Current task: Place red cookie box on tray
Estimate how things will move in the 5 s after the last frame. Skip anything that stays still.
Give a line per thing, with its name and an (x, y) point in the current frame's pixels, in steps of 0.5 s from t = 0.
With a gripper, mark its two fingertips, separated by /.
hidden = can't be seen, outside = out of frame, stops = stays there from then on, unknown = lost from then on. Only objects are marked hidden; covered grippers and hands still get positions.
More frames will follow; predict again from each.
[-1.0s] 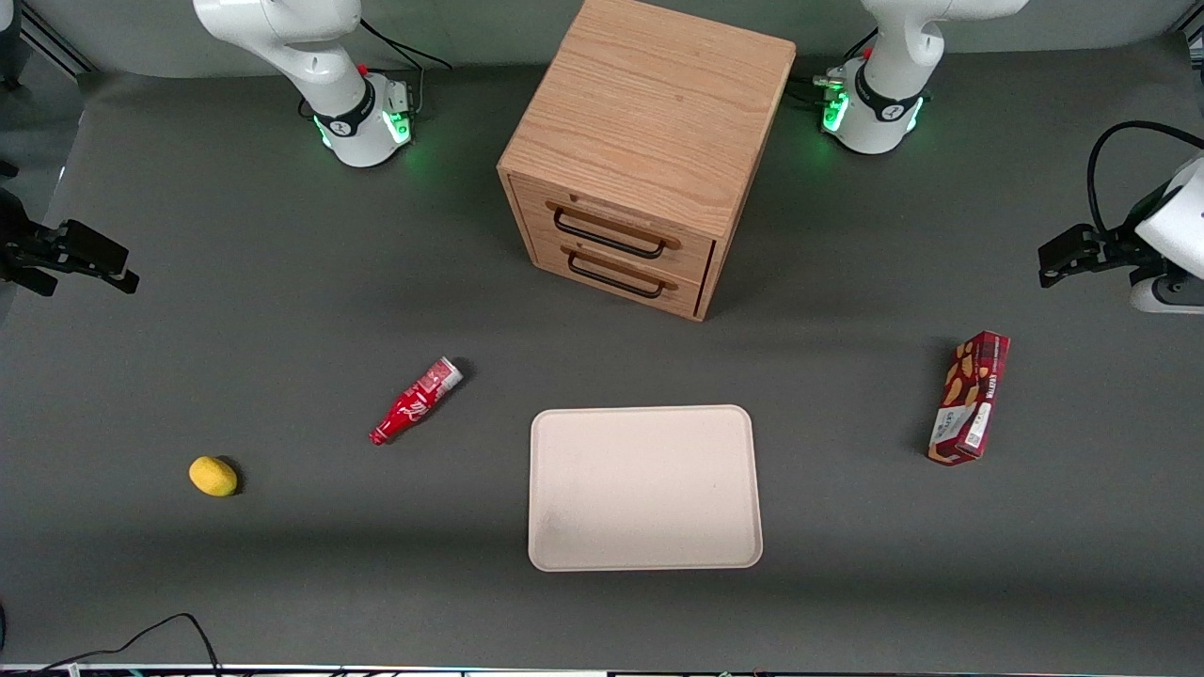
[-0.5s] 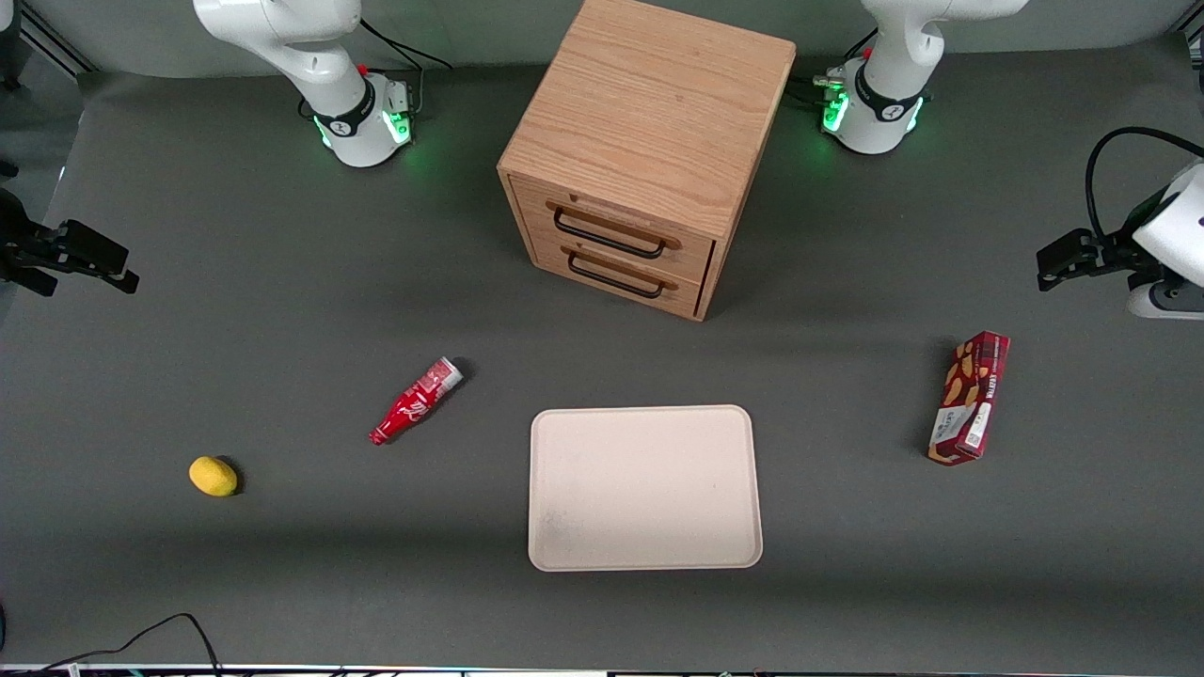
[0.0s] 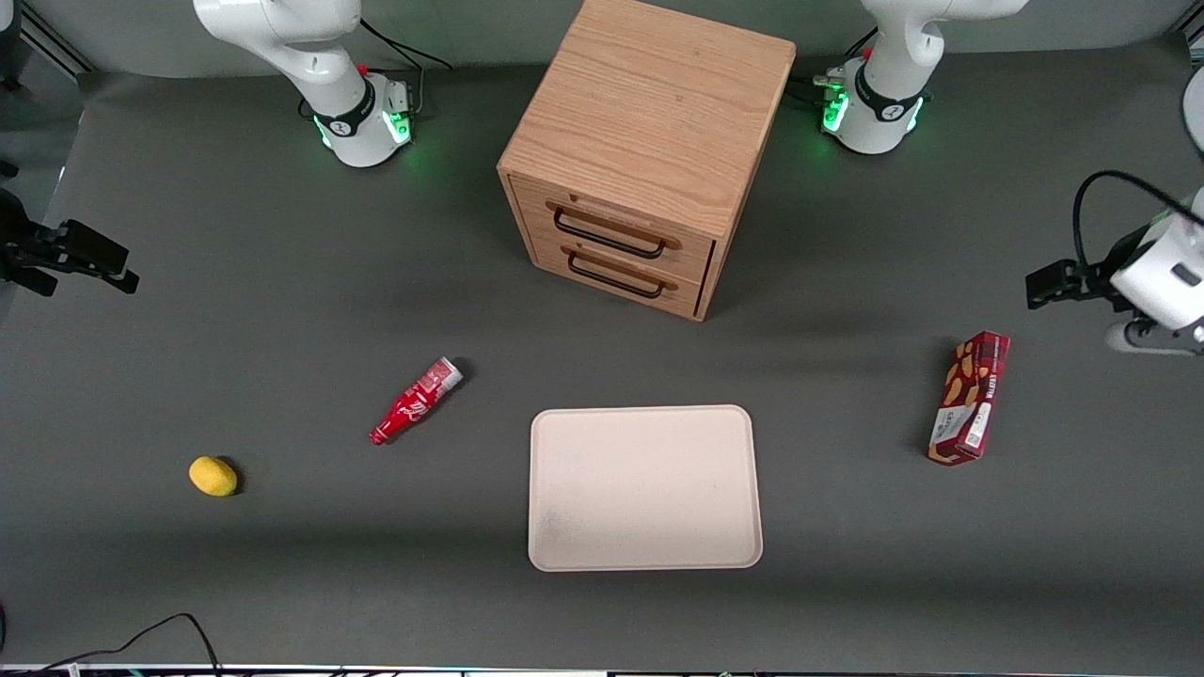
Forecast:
red cookie box: (969, 397) (969, 397) (969, 397) (969, 397) (969, 397) (969, 398) (970, 399) (991, 381) (1044, 329) (1034, 309) (949, 343)
gripper: (1029, 304)/(1108, 306) (1022, 355)/(1092, 367) (990, 383)/(1050, 397) (968, 400)/(1026, 416) (954, 403)/(1009, 416) (963, 408)/(986, 414) (972, 411)/(975, 412) (974, 400)/(978, 401) (1042, 350)/(1046, 351) (1079, 317)/(1084, 318) (884, 360)/(888, 360)

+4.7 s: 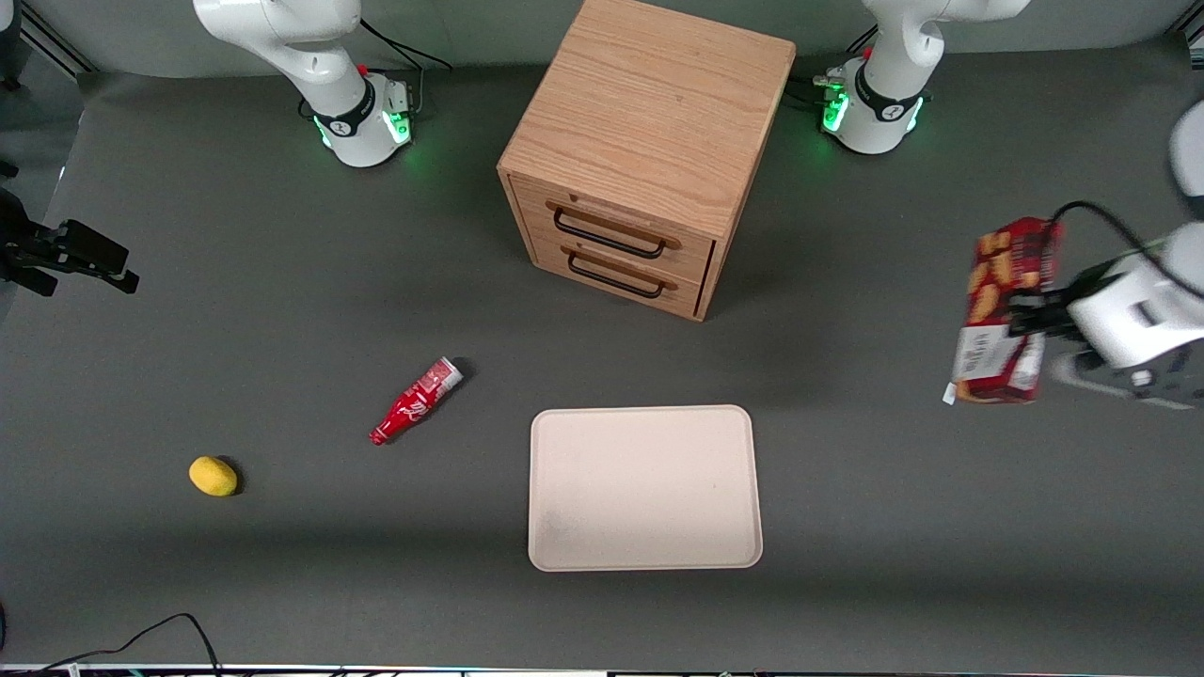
red cookie box: (1006, 310) (897, 373) (788, 435) (739, 467) (733, 478) (728, 487) stops
gripper: (1013, 330)/(1018, 331) (802, 400)/(806, 400) (745, 457)/(749, 457) (738, 492)/(742, 492) (733, 502)/(737, 502) (724, 505)/(739, 504) (706, 504)/(760, 502) (705, 504)/(761, 503) (739, 462)/(803, 459) (843, 407)/(916, 409) (978, 331)/(1055, 332)

